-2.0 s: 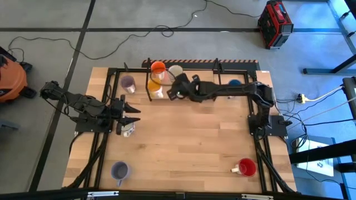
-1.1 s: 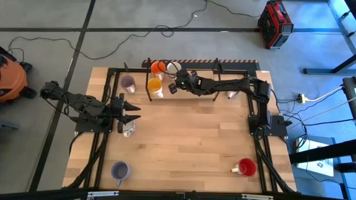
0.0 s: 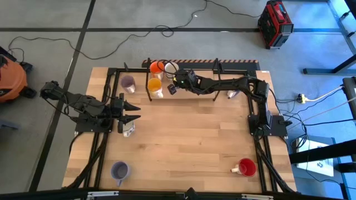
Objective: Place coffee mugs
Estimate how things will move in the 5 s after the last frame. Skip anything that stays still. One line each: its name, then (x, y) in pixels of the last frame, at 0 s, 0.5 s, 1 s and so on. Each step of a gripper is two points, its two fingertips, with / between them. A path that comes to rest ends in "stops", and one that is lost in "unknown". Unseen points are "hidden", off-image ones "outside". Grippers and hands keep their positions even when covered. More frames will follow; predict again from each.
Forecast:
red and white mug: (245, 167) (245, 167) (245, 167) (245, 167) (245, 167) (245, 167) hidden hidden hidden (227, 154) (214, 146)
robot's left gripper: (141, 110)/(141, 116) (141, 110)/(141, 116) (141, 110)/(141, 116) (141, 111)/(141, 117) (141, 112)/(141, 118) (144, 116)/(144, 122) (144, 116)/(144, 122) (144, 115)/(144, 121) stops
robot's right gripper: (173, 79)/(175, 78) (171, 80)/(176, 77) (170, 80)/(175, 75) (176, 94)/(181, 89) (188, 126)/(193, 121) (212, 163)/(218, 158) (238, 168)/(246, 165) (234, 167)/(242, 165) (234, 166)/(237, 165) (219, 161)/(219, 161) (196, 146)/(196, 145)

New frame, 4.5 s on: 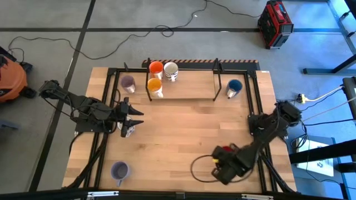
red and white mug: (227, 154) (214, 146) (201, 137) (196, 135) (195, 136) (195, 136) (195, 136) (195, 135) (193, 130) (186, 119) (179, 107)
robot's right gripper: (219, 161)/(219, 161) (196, 146)/(196, 145) (195, 143)/(195, 143) (194, 145)/(195, 141) (198, 147)/(200, 143) (206, 152)/(210, 147) (202, 148)/(206, 143) (199, 145)/(201, 142) (198, 145)/(199, 144) (190, 139)/(191, 138) (183, 115)/(184, 114)

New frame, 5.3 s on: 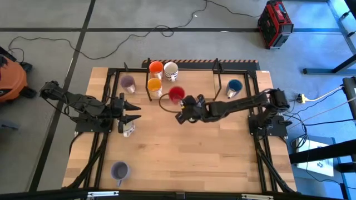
red and white mug: (177, 96) (176, 90) (174, 89) (171, 88) stops
robot's left gripper: (141, 109)/(141, 116) (141, 109)/(141, 116) (141, 109)/(141, 116) (141, 109)/(141, 116) (141, 109)/(141, 115) (141, 109)/(141, 115) (141, 109)/(141, 115) (143, 114)/(143, 121) (150, 121)/(151, 127) (152, 118)/(152, 124) (152, 114)/(153, 119)
robot's right gripper: (181, 105)/(182, 104) (181, 99)/(182, 99) (179, 97)/(180, 96) (175, 97)/(176, 96) (175, 96)/(175, 95) (172, 96)/(175, 94) (173, 96)/(178, 92) (179, 126)/(181, 121) (189, 146)/(191, 139) (211, 123)/(215, 118) (231, 107)/(237, 106)

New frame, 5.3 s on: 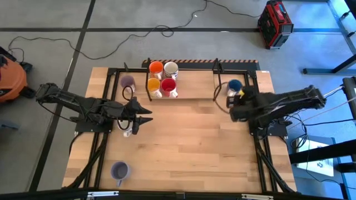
blue and white mug: (234, 88) (234, 88) (234, 88) (234, 90) (236, 93) (230, 101) (219, 111) (207, 121) (203, 125) stops
robot's right gripper: (236, 97)/(242, 97) (238, 93)/(244, 96) (238, 88)/(242, 92) (238, 90)/(241, 92) (242, 91)/(242, 91) (237, 100)/(237, 100) (218, 116)/(218, 116) (208, 120)/(208, 119) (205, 123)/(207, 121) (205, 123)/(209, 118) (212, 142)/(216, 136)

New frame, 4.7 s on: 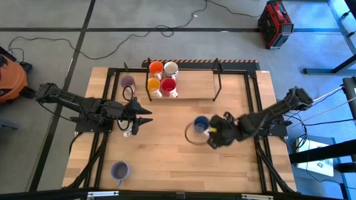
blue and white mug: (201, 125) (201, 125) (201, 125) (201, 125) (200, 125) (193, 118) (190, 93) (189, 78) (188, 75) stops
robot's right gripper: (208, 132)/(212, 126) (209, 141)/(214, 136) (207, 134)/(211, 129) (206, 134)/(209, 130) (204, 135)/(205, 134) (198, 131)/(198, 130) (191, 102)/(192, 101) (190, 87)/(191, 86) (188, 86)/(189, 85) (186, 85)/(187, 85) (185, 85)/(187, 84)

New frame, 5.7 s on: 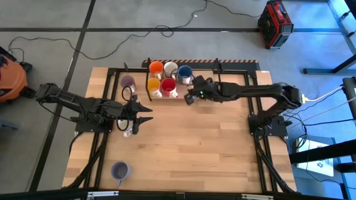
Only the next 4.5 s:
white mug with blue pattern: (127, 127) (127, 127) (127, 127) (127, 127) (127, 127) (127, 127) (127, 127) (127, 130) (132, 131) (145, 135)
robot's left gripper: (153, 111)/(153, 118) (153, 120)/(152, 127) (156, 126)/(155, 132) (142, 124)/(142, 130) (124, 124)/(125, 129) (119, 117)/(121, 122) (123, 117)/(124, 123) (125, 123)/(126, 125) (131, 124)/(131, 124) (144, 127)/(144, 127)
robot's right gripper: (188, 90)/(192, 87) (185, 132)/(187, 126) (190, 131)/(192, 125) (185, 136)/(186, 129) (171, 142)/(172, 136) (166, 145)/(168, 140) (166, 146)/(168, 140) (167, 146)/(169, 140) (174, 151)/(175, 145) (184, 162)/(186, 155)

